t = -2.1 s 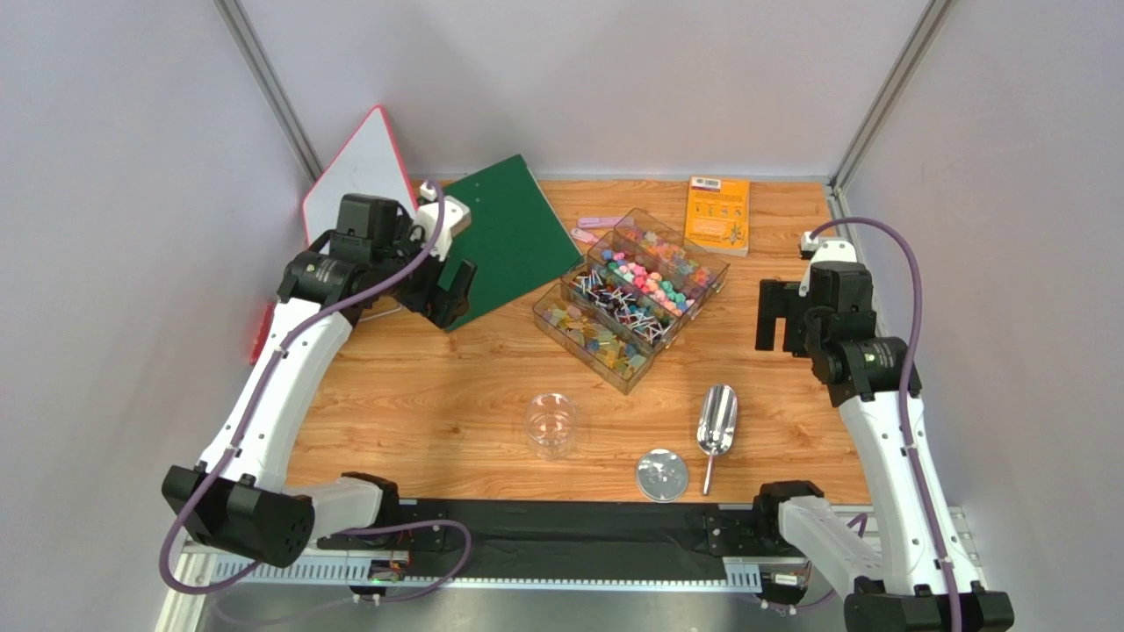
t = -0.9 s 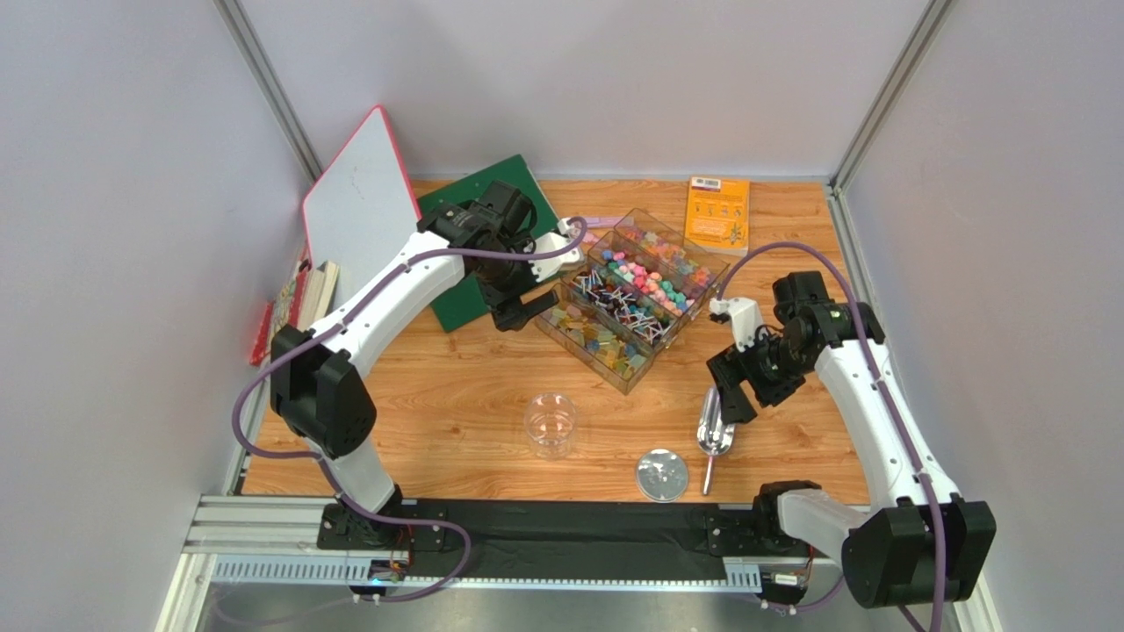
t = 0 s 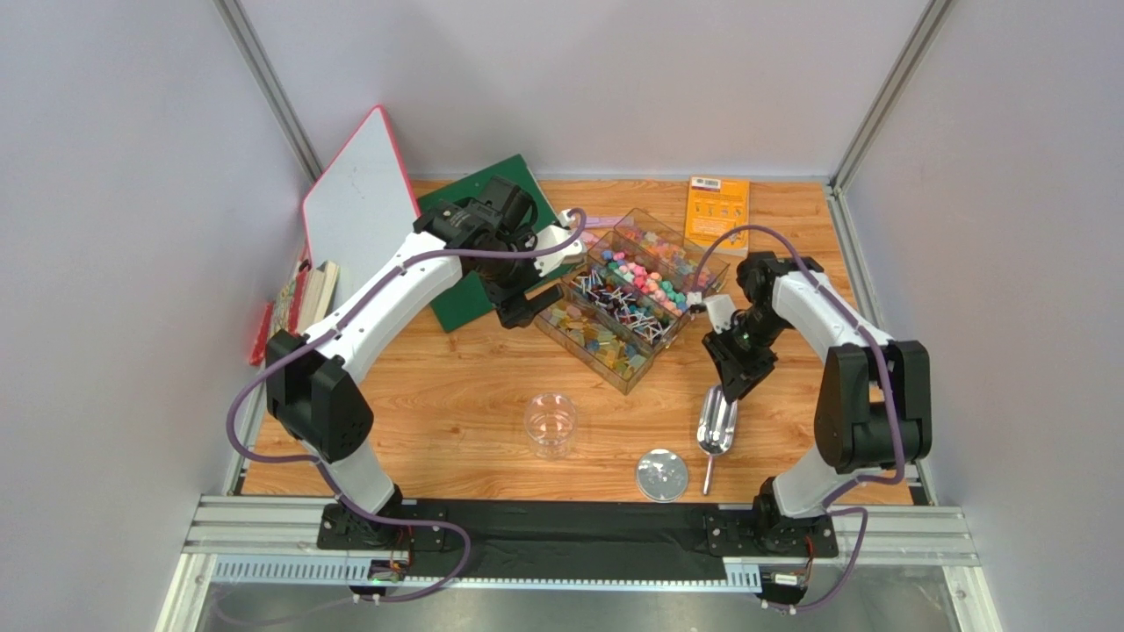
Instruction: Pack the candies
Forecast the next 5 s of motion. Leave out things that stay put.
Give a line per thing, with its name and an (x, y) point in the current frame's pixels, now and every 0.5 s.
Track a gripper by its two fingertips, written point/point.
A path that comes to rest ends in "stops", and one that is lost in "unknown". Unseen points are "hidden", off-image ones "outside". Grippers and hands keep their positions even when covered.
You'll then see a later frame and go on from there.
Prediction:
metal scoop: (715, 430) (724, 402) (717, 399) (717, 399) (717, 399) (713, 405) (711, 397) (719, 357) (671, 306) (656, 308) (643, 300)
robot's left gripper: (511, 285)/(529, 325) (509, 282)/(528, 322) (505, 273)/(528, 314) (507, 265)/(532, 305) (509, 265)/(535, 305) (508, 264)/(534, 304) (513, 267)/(539, 307) (537, 283)/(563, 317) (593, 260)/(611, 280) (607, 269)/(624, 289) (613, 279)/(622, 290)
robot's right gripper: (729, 401)/(737, 397) (727, 367)/(727, 367) (700, 364)/(702, 361) (717, 381)/(730, 357) (740, 423)/(750, 409) (745, 455)/(752, 440) (745, 435)/(749, 428) (759, 390)/(759, 389) (713, 326)/(713, 325) (696, 331)/(696, 330) (681, 319)/(681, 318)

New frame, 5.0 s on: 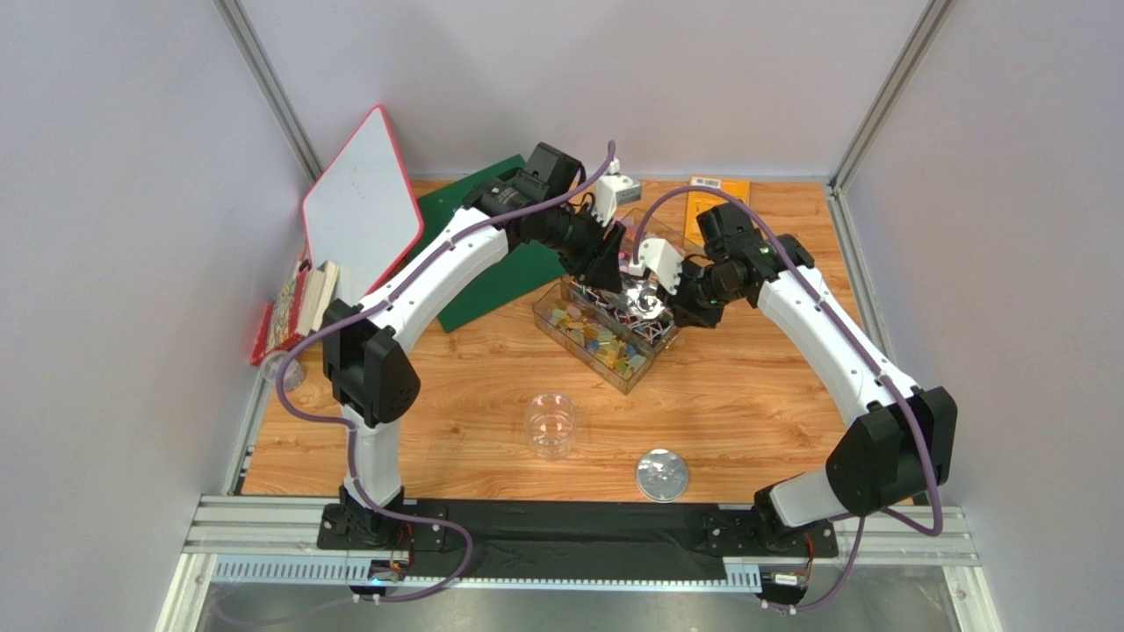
metal scoop: (643, 300) (639, 312) (628, 324) (636, 324) (638, 322) (639, 320) (641, 318) (643, 317) (650, 331) (678, 327) (685, 327)
robot's left gripper: (613, 279)/(622, 290) (616, 291)/(616, 291) (594, 309)/(594, 309) (604, 309)/(604, 309) (604, 309)/(604, 309) (606, 305)/(606, 305) (607, 302)/(607, 302) (607, 300)/(607, 300) (594, 275)/(599, 283) (550, 266)/(558, 278) (533, 286)/(537, 298)
robot's right gripper: (681, 319)/(681, 318) (684, 336)/(693, 311) (690, 352)/(709, 321) (666, 335)/(677, 316) (683, 304)/(695, 284) (670, 343)/(682, 316) (664, 345)/(672, 324) (663, 337)/(665, 330) (678, 342)/(680, 338) (704, 341)/(706, 337) (709, 339)/(712, 336)

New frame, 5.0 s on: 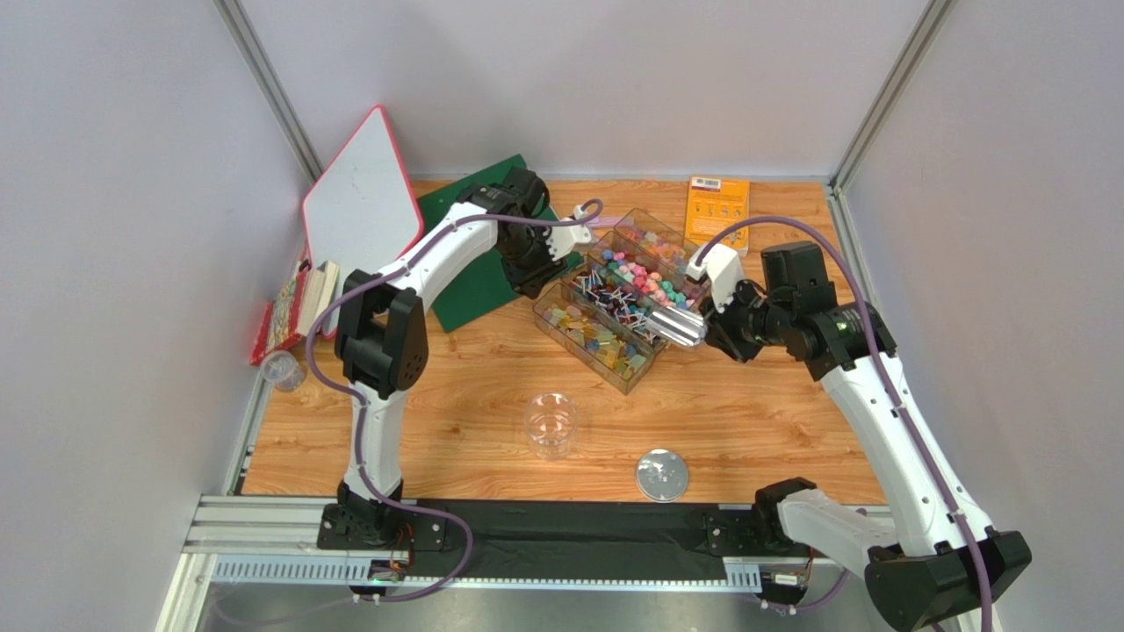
metal scoop: (685, 327) (689, 338) (690, 348) (690, 353) (691, 353) (692, 351) (694, 360) (685, 363) (678, 355) (675, 359) (666, 364)
portion of yellowish wrapped candies: (595, 342) (596, 343) (606, 351) (606, 351) (606, 351) (606, 350) (608, 351) (608, 352) (611, 358) stops
robot's left gripper: (533, 286)/(537, 298) (538, 299)/(542, 311) (558, 308)/(561, 318) (556, 272)/(560, 283) (545, 258)/(550, 268) (567, 281)/(572, 290) (571, 289)/(576, 298) (536, 303)/(540, 309) (552, 326)/(555, 330) (555, 337)/(558, 342) (549, 347)/(553, 351)
robot's right gripper: (709, 339)/(712, 336) (712, 345)/(715, 342) (714, 353)/(717, 349) (715, 359)/(718, 356) (713, 354)/(715, 350) (715, 353)/(717, 349) (718, 365)/(720, 361) (705, 368)/(707, 364) (696, 350)/(697, 347) (692, 354)/(693, 350) (684, 361)/(685, 357)

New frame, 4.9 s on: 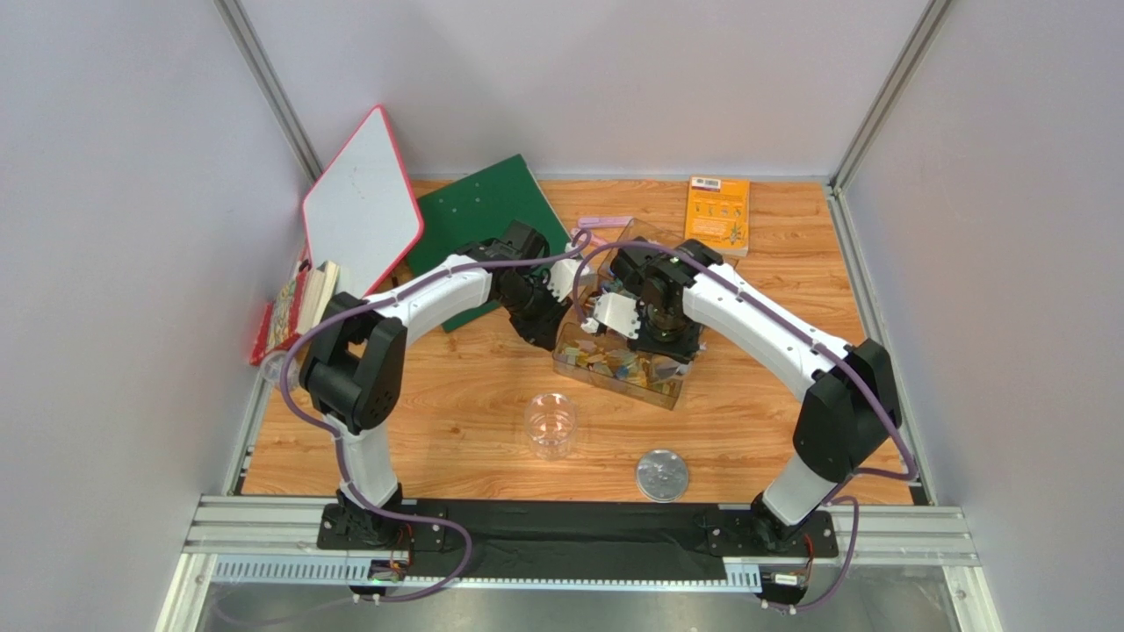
metal scoop: (667, 363) (660, 367) (653, 369) (648, 370) (638, 366) (636, 365) (629, 359) (614, 349) (602, 339) (599, 333) (609, 325)
portion of yellowish wrapped candies: (613, 363) (613, 363) (613, 363) (611, 363) (607, 356) (606, 355) (602, 349) (598, 344) (593, 337) (592, 331) (602, 322)
robot's left gripper: (551, 344)/(554, 349) (547, 363)/(550, 367) (549, 365)/(553, 369) (549, 364)/(553, 368) (550, 363)/(554, 367) (533, 327)/(533, 327) (548, 335)/(548, 335) (550, 336)/(550, 336) (545, 335)/(549, 338) (541, 330)/(546, 334) (529, 311)/(535, 318)
robot's right gripper: (686, 360)/(687, 356) (681, 367)/(682, 363) (672, 368)/(673, 365) (667, 375)/(668, 372) (658, 374)/(660, 371) (657, 374)/(658, 371) (650, 368)/(652, 365) (636, 369)/(638, 366) (630, 373)/(632, 371) (627, 361)/(629, 359) (642, 353)/(644, 351)

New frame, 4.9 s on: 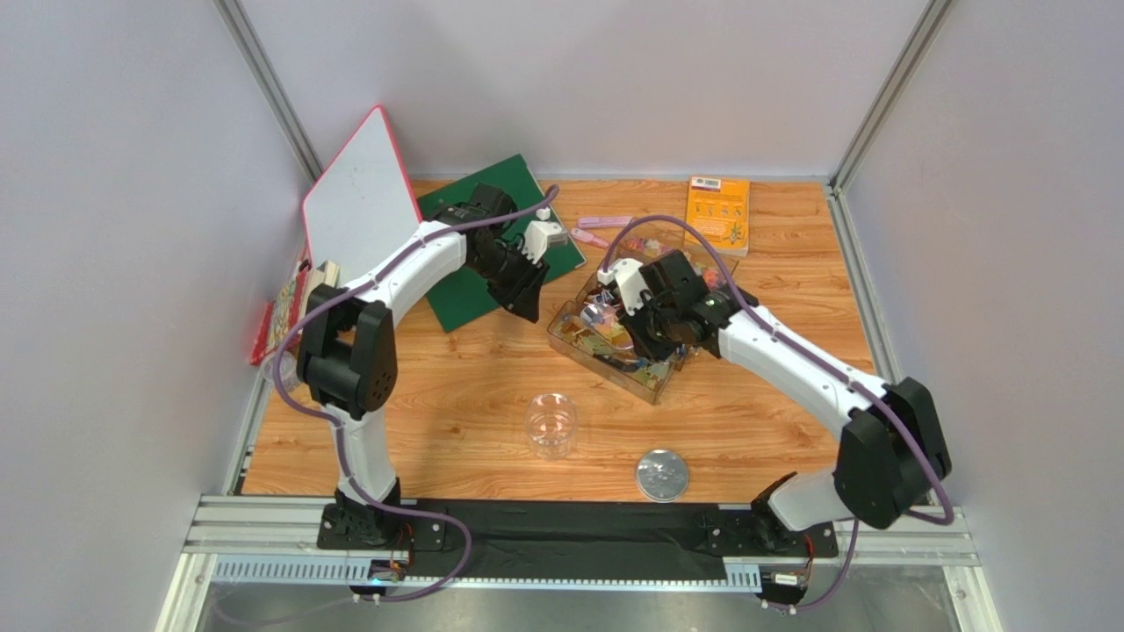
metal scoop: (609, 323) (608, 337) (598, 377) (593, 395) (586, 405) (595, 378) (603, 344) (596, 323) (588, 305) (599, 275) (607, 266)
portion of yellowish wrapped candies: (602, 320) (601, 335) (588, 379) (582, 399) (565, 414) (551, 426) stops
robot's left gripper: (532, 314)/(538, 320) (511, 313)/(517, 322) (489, 324)/(496, 334) (479, 327)/(486, 338) (481, 327)/(488, 338) (484, 325)/(493, 338) (528, 291)/(536, 305) (549, 293)/(555, 299) (565, 286)/(567, 287) (579, 269)/(580, 269) (585, 256)/(585, 256)
robot's right gripper: (639, 351)/(642, 349) (644, 353)/(645, 350) (638, 380)/(637, 376) (635, 387)/(634, 383) (631, 381)/(630, 377) (631, 369)/(629, 365) (660, 346)/(660, 342) (638, 326)/(639, 322) (624, 309)/(625, 305) (627, 284)/(628, 281) (627, 277)/(633, 267)

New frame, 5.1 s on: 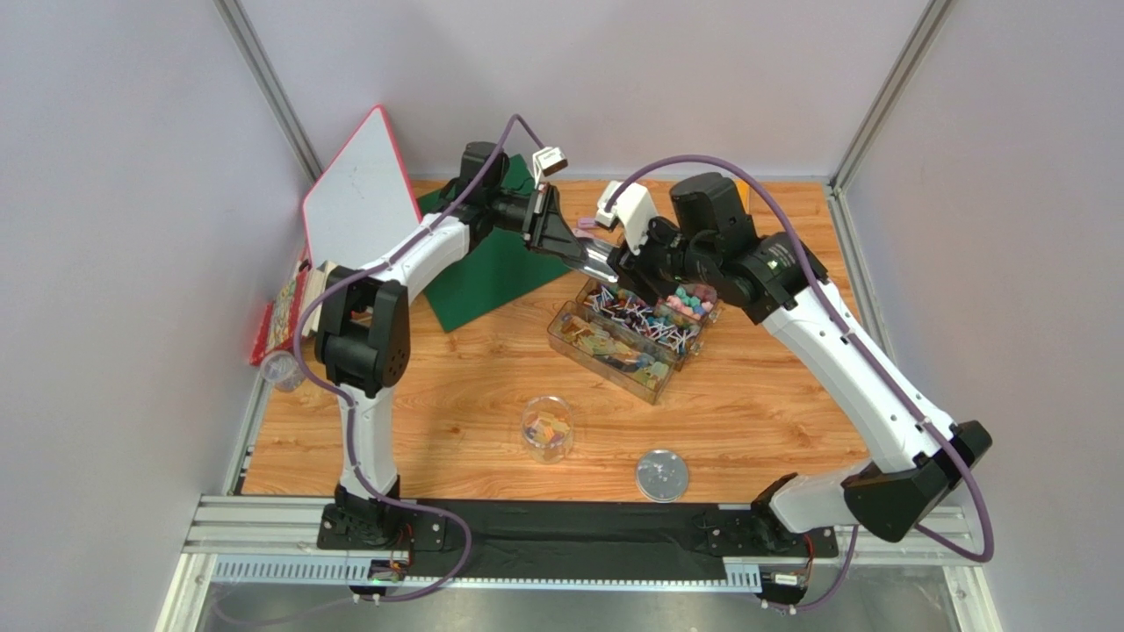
metal scoop: (608, 265) (609, 263) (609, 263) (609, 263) (640, 255) (671, 288) (689, 306) (687, 319) (675, 324) (653, 319) (629, 309)
robot's left gripper: (587, 257)/(587, 257) (588, 257)/(588, 257) (588, 257)/(588, 257) (588, 256)/(588, 256) (583, 236)/(584, 234) (558, 254)/(566, 261) (560, 271)/(567, 278) (571, 291)/(577, 297) stops
robot's right gripper: (622, 281)/(635, 260) (642, 282)/(659, 259) (638, 279)/(643, 272) (638, 278)/(639, 275) (671, 269)/(672, 266) (700, 294)/(702, 291) (714, 308)/(716, 305) (714, 329)/(715, 326) (700, 336)/(702, 333) (681, 326)/(683, 323) (662, 326)/(663, 324)

